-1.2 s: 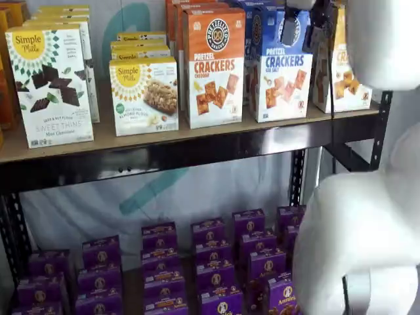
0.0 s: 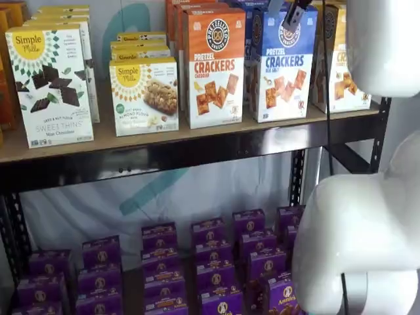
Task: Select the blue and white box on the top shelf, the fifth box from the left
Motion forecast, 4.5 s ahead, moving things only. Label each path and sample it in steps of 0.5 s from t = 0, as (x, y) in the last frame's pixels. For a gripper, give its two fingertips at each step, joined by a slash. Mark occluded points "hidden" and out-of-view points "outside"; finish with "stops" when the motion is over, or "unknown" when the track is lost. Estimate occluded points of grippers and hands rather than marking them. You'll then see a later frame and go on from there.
robot gripper: (272, 15)/(289, 30) (275, 11)/(287, 24) (277, 9)/(285, 22) (280, 16)/(289, 30) (281, 21)/(291, 36) (280, 25)/(291, 40) stops

